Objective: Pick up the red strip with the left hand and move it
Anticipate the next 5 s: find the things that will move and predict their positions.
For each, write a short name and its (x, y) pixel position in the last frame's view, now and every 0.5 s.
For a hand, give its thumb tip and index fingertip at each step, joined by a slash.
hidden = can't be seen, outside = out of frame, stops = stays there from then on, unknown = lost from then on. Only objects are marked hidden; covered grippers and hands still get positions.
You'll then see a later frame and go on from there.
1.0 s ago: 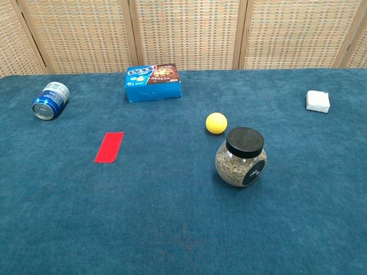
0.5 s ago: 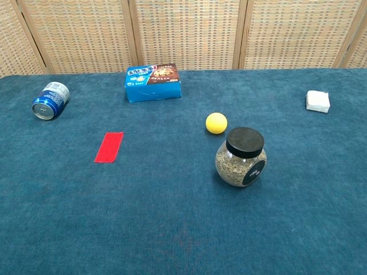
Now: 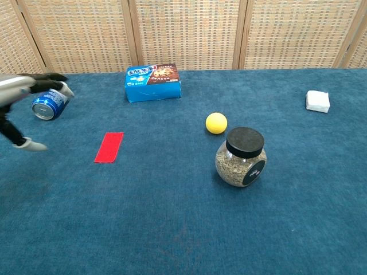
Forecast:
left robot hand: (46, 148)/(73, 96) (79, 156)/(97, 121) (96, 162)/(108, 134) (98, 163)/(109, 135) (107, 142)/(116, 118) (99, 146)/(110, 127) (95, 156)/(102, 146) (95, 161)/(100, 150) (97, 161)/(101, 153) (100, 160)/(101, 154) (100, 155)/(99, 151)

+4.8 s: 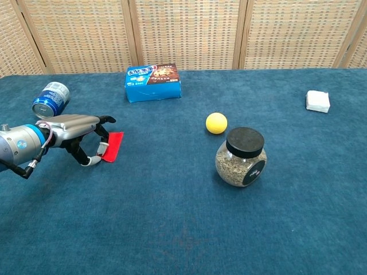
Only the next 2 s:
red tape strip: (111, 147) (111, 142) (115, 124) (138, 100) (170, 124)
left robot hand: (100, 158)/(100, 155) (99, 150)/(99, 146) (114, 113)/(114, 109) (131, 91)/(130, 87) (153, 112)/(152, 105)

